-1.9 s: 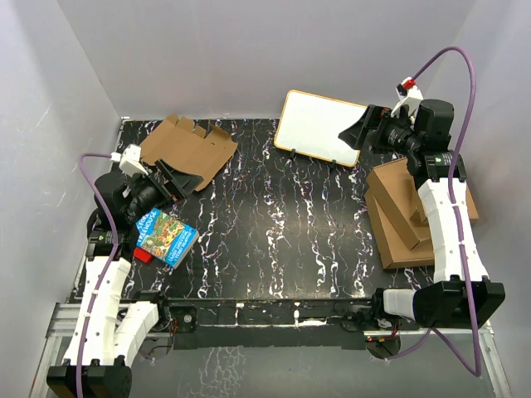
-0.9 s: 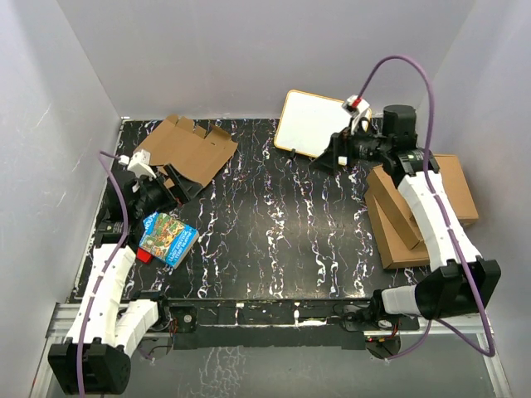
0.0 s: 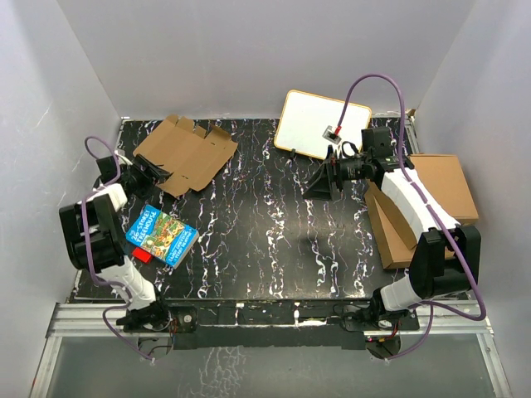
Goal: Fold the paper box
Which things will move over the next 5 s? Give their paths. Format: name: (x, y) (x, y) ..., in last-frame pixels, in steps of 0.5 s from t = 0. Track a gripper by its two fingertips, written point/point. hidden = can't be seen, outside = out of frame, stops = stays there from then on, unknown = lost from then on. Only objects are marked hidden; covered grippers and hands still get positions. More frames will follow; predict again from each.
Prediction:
brown cardboard box blank: (186, 154) (189, 151) (189, 150) (189, 150) (204, 167) (235, 188) (254, 214) (259, 221) (260, 224) (270, 218) (272, 223)
robot's left gripper: (158, 187)/(168, 173) (155, 177)/(164, 164) (158, 171)/(163, 162) (165, 166)/(166, 164) (175, 174)/(176, 173) (210, 196)/(211, 196) (227, 220)/(228, 219) (231, 224)/(232, 223) (230, 226)/(231, 226) (209, 236)/(230, 227) (211, 225)/(224, 209)
robot's right gripper: (302, 195)/(308, 182) (302, 194)/(308, 181) (303, 194)/(309, 181) (303, 194)/(309, 181) (303, 199)/(307, 187) (309, 214)/(315, 200) (302, 218)/(313, 201) (302, 220)/(315, 206) (308, 208)/(309, 207) (316, 196)/(317, 195) (315, 198)/(316, 197)

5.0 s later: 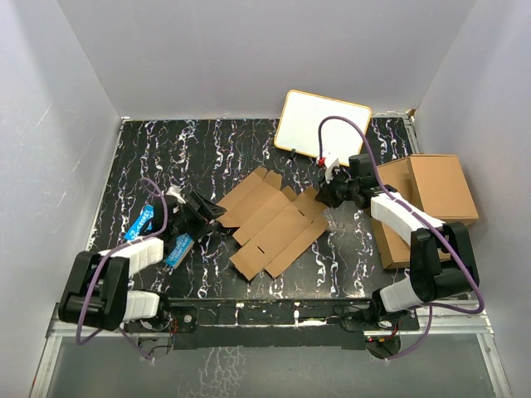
robot's left gripper: (212, 225)/(225, 209) (215, 221)/(224, 208) (216, 218)/(223, 207) (218, 213)/(220, 211) (214, 194)/(215, 194) (222, 191)/(223, 191) (224, 190)/(226, 191) (228, 191)/(229, 191) (230, 193)/(231, 193) (220, 192)/(235, 198) (228, 171)/(250, 185)
robot's right gripper: (316, 198)/(317, 197) (315, 198)/(316, 197) (314, 198)/(315, 197) (314, 199)/(315, 198) (312, 203)/(313, 202) (305, 210)/(311, 202) (300, 206)/(308, 192) (292, 198)/(299, 185) (292, 188)/(293, 186) (297, 188)/(297, 187) (298, 192)/(298, 190)

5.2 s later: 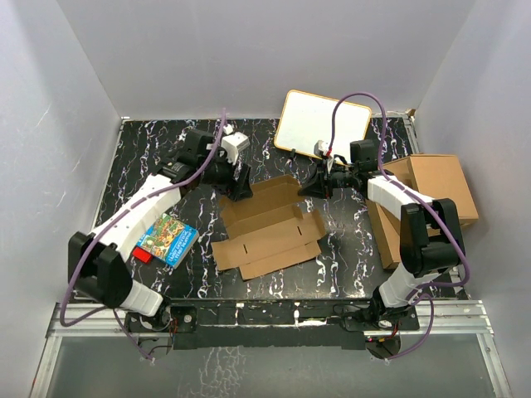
brown cardboard box blank: (267, 229) (269, 229) (270, 226) (265, 215) (266, 217) (268, 217) (270, 215) (271, 217) (272, 219) stops
robot's left gripper: (237, 184)/(252, 195) (242, 193)/(246, 196) (242, 199)/(243, 200) (232, 197)/(233, 198) (231, 205)/(232, 205) (235, 200)/(236, 200) (236, 193)/(237, 194) (237, 194)/(238, 195) (239, 196)/(240, 197) stops
robot's right gripper: (298, 192)/(298, 191) (298, 193)/(298, 192) (301, 196)/(303, 186) (312, 218)/(316, 196) (312, 218)/(316, 196) (312, 185)/(316, 164) (313, 173)/(315, 164) (305, 183)/(305, 175) (300, 196)/(299, 184) (297, 203)/(296, 191) (297, 201)/(296, 197)

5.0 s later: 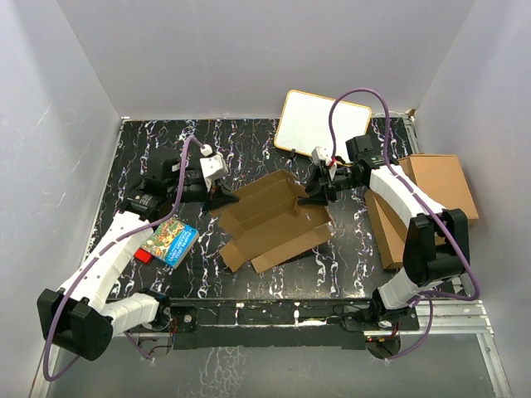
brown cardboard box blank: (270, 222) (270, 226) (270, 229) (272, 233) (272, 234) (271, 233) (263, 228) (260, 226) stops
robot's left gripper: (240, 198)/(240, 199) (239, 201)/(240, 202) (239, 200)/(239, 201) (239, 197)/(241, 205) (240, 201)/(241, 205) (240, 203)/(240, 204) (230, 208)/(231, 209) (227, 206)/(228, 206) stops
robot's right gripper: (297, 202)/(296, 196) (296, 208)/(293, 198) (291, 210)/(291, 209) (293, 215)/(292, 214) (293, 217)/(293, 215) (295, 216)/(294, 210) (313, 220)/(316, 197) (316, 212)/(326, 193) (310, 219)/(320, 208) (307, 218)/(315, 214) (302, 224)/(307, 220)

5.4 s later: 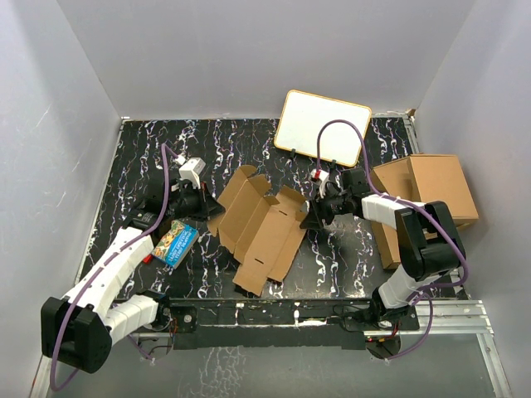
robot's left gripper: (224, 208)/(225, 209) (224, 209)/(225, 209) (224, 209)/(225, 209) (224, 211)/(225, 211) (224, 211)/(226, 211) (225, 212)/(226, 212) (225, 210)/(226, 210) (227, 205)/(228, 205) (224, 203)/(225, 203) (217, 214)/(218, 214) (215, 216)/(216, 216)

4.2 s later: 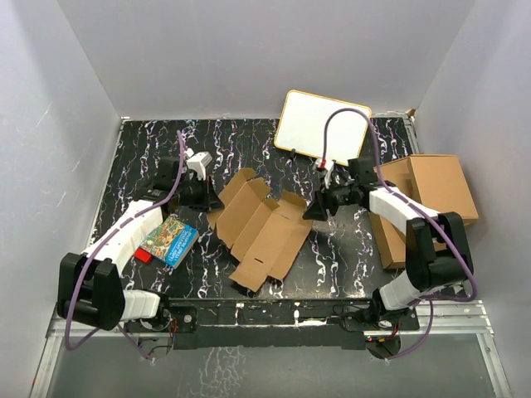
brown cardboard box blank: (260, 228) (258, 227) (257, 226) (258, 227) (261, 227) (263, 226) (265, 225) (267, 223) (269, 217) (265, 215) (262, 215)
robot's left gripper: (223, 206)/(224, 206) (215, 215)/(216, 215) (216, 215)/(217, 214) (221, 217)/(222, 217) (233, 218)/(234, 217) (239, 213)/(240, 213) (245, 216)/(246, 216) (248, 215)/(249, 215) (250, 208)/(250, 208) (237, 194)/(238, 194) (234, 189)/(235, 189)
robot's right gripper: (302, 216)/(307, 209) (305, 219)/(315, 216) (293, 225)/(300, 225) (295, 222)/(297, 222) (292, 224)/(294, 223) (291, 223)/(294, 222) (290, 225)/(294, 223) (290, 231)/(295, 227) (295, 233)/(299, 227) (303, 230)/(307, 219) (304, 209)/(308, 186)

